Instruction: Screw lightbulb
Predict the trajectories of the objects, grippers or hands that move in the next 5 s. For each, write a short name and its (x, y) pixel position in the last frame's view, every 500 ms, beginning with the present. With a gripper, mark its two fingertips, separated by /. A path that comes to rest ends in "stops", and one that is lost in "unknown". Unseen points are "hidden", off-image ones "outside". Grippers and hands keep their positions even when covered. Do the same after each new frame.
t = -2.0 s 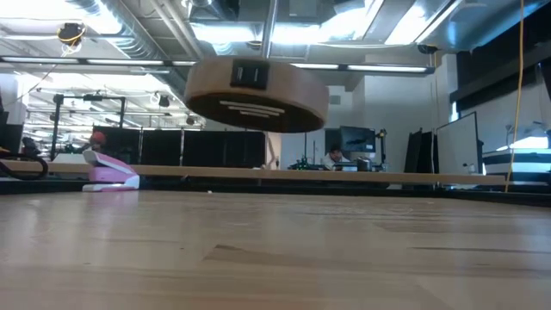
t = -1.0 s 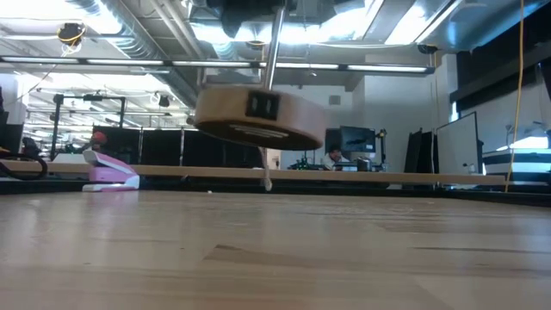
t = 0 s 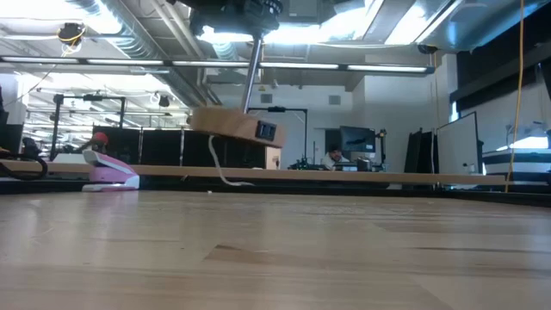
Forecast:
lamp with wooden base and bulb: (246, 69) (251, 70) (255, 71) (260, 71) (259, 72) (257, 71) (246, 73) (253, 71) (261, 72) (257, 73) (253, 74)
robot's left gripper: (268, 23)/(278, 17) (284, 8)/outside outside outside outside (275, 28)/(284, 20) (268, 32)/(278, 25) (288, 14)/(294, 2) outside outside (288, 24)/(295, 13)

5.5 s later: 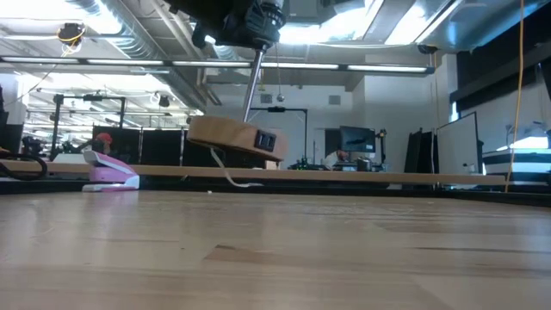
lamp with wooden base and bulb: (248, 76) (256, 72) (269, 69) (266, 71) (273, 72) (267, 74) (258, 72) (265, 72) (269, 73) (268, 74) (263, 75)
robot's left gripper: (270, 35)/(280, 28) (284, 22)/(292, 12) outside outside outside (280, 28)/(289, 19) (274, 31)/(284, 23) (296, 6)/outside outside outside (291, 20)/(299, 9)

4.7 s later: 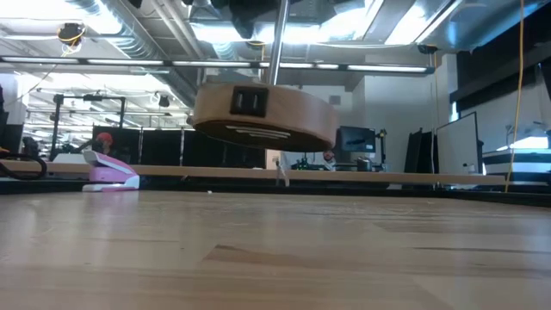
lamp with wooden base and bulb: (269, 74) (259, 75) (261, 75) (263, 76) (275, 107) (268, 106) stops
robot's left gripper: outside (277, 30)/(287, 23) (275, 36)/(285, 31) (285, 35)/(295, 27) (296, 81)/(309, 75) (262, 101)/(275, 95) (216, 48)/(221, 31) (223, 8)/outside (243, 6)/outside outside (275, 20)/outside
robot's right gripper: outside outside outside outside (352, 47)/(339, 74) (350, 50)/(339, 78) (303, 69)/(299, 97) (270, 65)/(271, 86) (249, 74)/(252, 86) (250, 76)/(251, 83) (251, 80)/(253, 87)

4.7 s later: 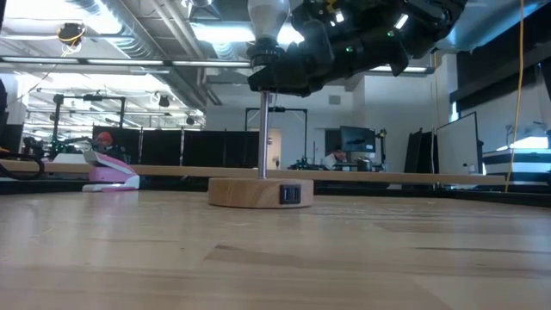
robot's left gripper: (271, 10)/outside (276, 21)/outside (280, 26)/(277, 4) (267, 34)/(280, 16) (263, 31)/(288, 6) (266, 4)/outside (277, 17)/outside (278, 31)/(265, 15) (277, 30)/(270, 19) (265, 28)/(280, 12) (271, 21)/(281, 4)
robot's right gripper: (250, 77)/(252, 84) (251, 80)/(253, 87) (251, 80)/(253, 87) (252, 85)/(255, 90) (253, 88)/(257, 92) (254, 91)/(258, 93) (255, 94)/(259, 96) (256, 96)/(260, 98) stops

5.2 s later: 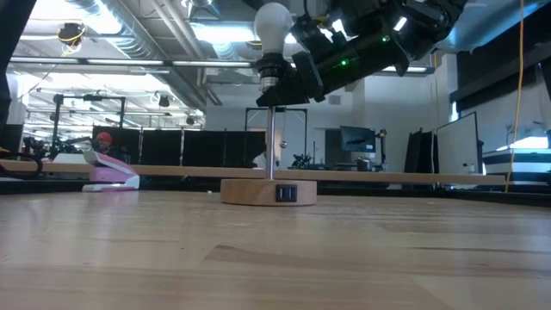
robot's left gripper: (264, 13)/outside outside outside outside outside (280, 17)/outside (281, 34)/(273, 16) (270, 40)/(280, 26) (269, 38)/(294, 23) (267, 25)/(287, 8) (279, 13)/outside

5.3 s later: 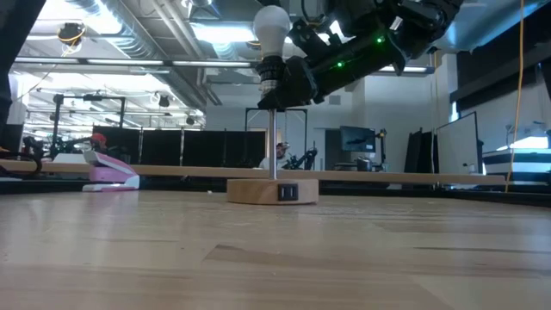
robot's left gripper: (281, 18)/(270, 0) (281, 32)/(269, 16) (279, 43)/(273, 28) (264, 50)/(286, 35) (269, 47)/(293, 29) (270, 24)/(275, 2) (281, 19)/(261, 13) (290, 32)/(262, 33) (304, 22)/(279, 22) (302, 23)/(289, 13) (290, 19)/(286, 7)

